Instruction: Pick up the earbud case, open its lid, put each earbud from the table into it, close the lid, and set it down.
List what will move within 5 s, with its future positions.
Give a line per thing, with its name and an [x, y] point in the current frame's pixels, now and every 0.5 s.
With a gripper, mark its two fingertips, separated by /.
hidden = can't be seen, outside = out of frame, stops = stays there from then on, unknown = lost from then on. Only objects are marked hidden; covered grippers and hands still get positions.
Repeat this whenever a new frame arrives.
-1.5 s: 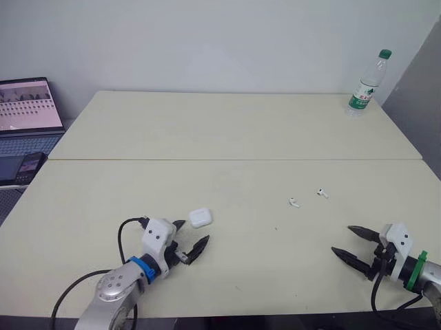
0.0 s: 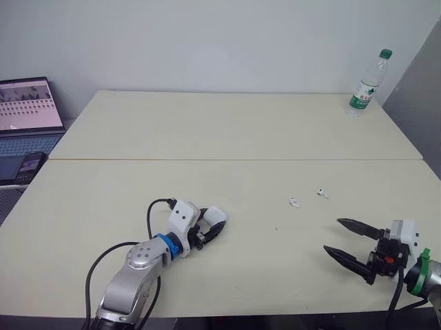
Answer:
white earbud case: [215, 217] [215, 207] [215, 207] [215, 207] [215, 207] [214, 197] [223, 161] [274, 157] [275, 161] [276, 165] [278, 176]
left gripper: [209, 209]/[226, 221] [209, 173]/[223, 183] [206, 191]/[220, 202] [207, 197]/[225, 210] [209, 198]/[229, 211] [209, 190]/[226, 201] [218, 152]/[236, 166] [271, 145]/[286, 170] [271, 152]/[287, 180] [271, 160]/[288, 189] [269, 170]/[284, 200]
right gripper: [323, 245]/[336, 219] [309, 219]/[322, 195] [302, 218]/[316, 193] [302, 225]/[316, 200] [303, 229]/[316, 204] [302, 225]/[315, 199] [293, 193]/[306, 173] [275, 159]/[282, 158] [275, 165]/[280, 163] [274, 172]/[279, 169] [276, 185]/[280, 179]

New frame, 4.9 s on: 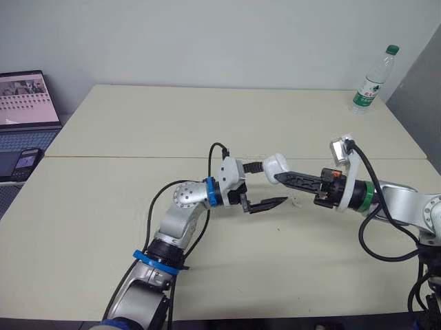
white earbud case: [276, 168] [285, 208] [280, 213] [268, 212] [267, 213] [267, 215] [266, 216] [263, 212] [235, 179] [228, 169] [229, 169]
white earbud: [295, 201] hidden [295, 201] hidden hidden hidden [295, 201] [295, 201] hidden [295, 201] [309, 216]
left gripper: [271, 166]/[289, 197] [258, 188]/[265, 211] [268, 204]/[271, 230] [268, 206]/[271, 234] [267, 207]/[270, 231] [266, 208]/[269, 227] [265, 210]/[268, 223] [260, 210]/[263, 223] [234, 180]/[238, 188] [227, 171]/[233, 179] [228, 171]/[234, 178]
right gripper: [274, 177]/[278, 173] [287, 218]/[291, 204] [282, 222]/[286, 206] [271, 221]/[275, 206] [268, 220]/[273, 200] [266, 219]/[270, 194] [263, 217]/[268, 188] [271, 190]/[282, 166] [282, 197]/[299, 180] [283, 207]/[294, 184] [299, 222]/[305, 204]

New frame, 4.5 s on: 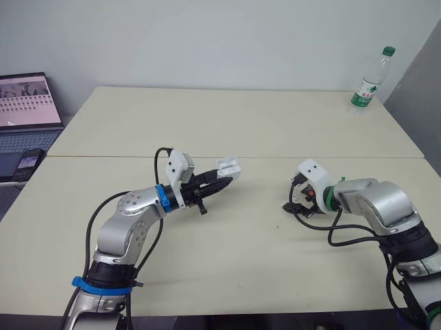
white earbud case: [228, 169] [229, 169] [230, 168] [231, 168] [233, 169] [234, 171] [235, 174] [235, 174] [238, 173] [239, 159] [254, 151]
white earbud: [295, 201] [309, 216] [323, 231] [335, 243] [336, 245] [336, 245] [336, 245] hidden hidden [275, 156] [259, 132]
left gripper: [227, 171]/[233, 179] [228, 171]/[234, 178] [229, 170]/[235, 178] [230, 170]/[236, 178] [232, 171]/[238, 179] [233, 174]/[239, 181] [234, 176]/[240, 184] [234, 176]/[240, 184] [237, 175]/[243, 183] [236, 161]/[245, 166] [252, 152]/[260, 157]
right gripper: [283, 207]/[294, 184] [299, 222]/[305, 204] [315, 237]/[316, 224] [330, 251]/[325, 238] [342, 255]/[333, 228] [338, 255]/[330, 233] [333, 256]/[325, 239] [332, 247]/[329, 241] [314, 226]/[312, 220] [271, 159]/[276, 153] [253, 133]/[260, 130]

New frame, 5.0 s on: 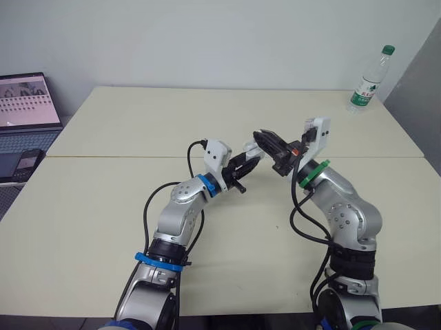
white earbud: [259, 132] [255, 135] [255, 141] hidden [247, 152] stops
white earbud: hidden hidden hidden hidden [324, 191] [324, 191] [326, 194] [338, 216] [353, 243] stops
right gripper: [253, 133]/[260, 130] [249, 136]/[256, 134] [249, 142]/[257, 140] [241, 142]/[258, 140] [284, 166]/[304, 159] [308, 189]/[328, 179] [317, 198]/[328, 191] [334, 221]/[335, 214] [352, 251]/[346, 239] [366, 261]/[356, 235] [364, 256]/[353, 234]

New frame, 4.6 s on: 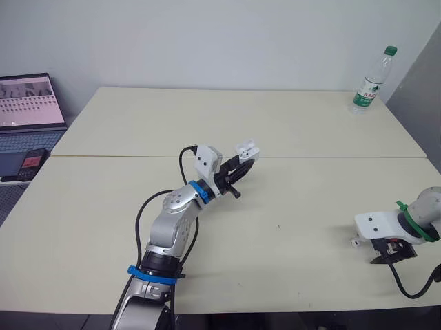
white earbud case: [247, 152] [247, 152] [247, 152] [247, 152] [244, 152] [244, 153] [249, 152] [253, 151] [256, 151] [259, 152] [260, 153]
white earbud: [245, 155] [245, 155] [244, 155] [244, 155] [241, 155] [241, 156] [246, 154] [250, 154] [253, 154] [256, 155] [257, 156]
white earbud: [358, 242] [356, 241] [355, 242] [354, 244] [328, 218] [298, 176] [281, 138] [275, 129] [272, 135] [269, 141] hidden
left gripper: [245, 155]/[254, 159] [245, 155]/[254, 160] [244, 155]/[254, 160] [244, 155]/[254, 160] [241, 155]/[251, 160] [241, 156]/[251, 161] [246, 154]/[256, 159] [251, 154]/[261, 159] [254, 155]/[264, 160] [257, 156]/[267, 161] [258, 157]/[268, 162]
right gripper: [369, 263]/[358, 234] [362, 255]/[352, 234] [358, 250]/[351, 237] [356, 248]/[352, 241] [323, 222]/[323, 215] [291, 180]/[294, 172] [275, 140]/[281, 134] [269, 131]/[276, 125] [267, 136]/[273, 131] [264, 142]/[271, 137] [261, 145]/[274, 136]

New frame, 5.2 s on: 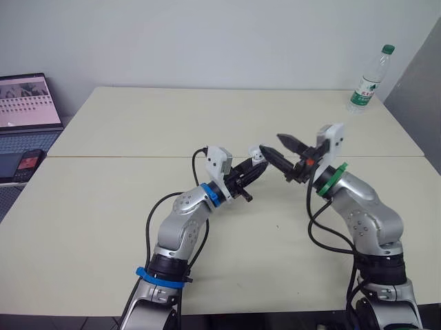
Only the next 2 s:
white earbud case: [260, 154] [270, 180] [276, 200] [269, 207] [258, 205]
white earbud: [256, 157] [265, 181] hidden hidden hidden
left gripper: [258, 157]/[269, 162] [267, 181]/[274, 190] [274, 196]/[279, 208] [267, 203]/[272, 212] [258, 200]/[271, 214]
right gripper: [259, 146]/[277, 135] [291, 157]/[296, 151] [282, 180]/[285, 176] [295, 190]/[298, 187] [307, 202]/[310, 199]

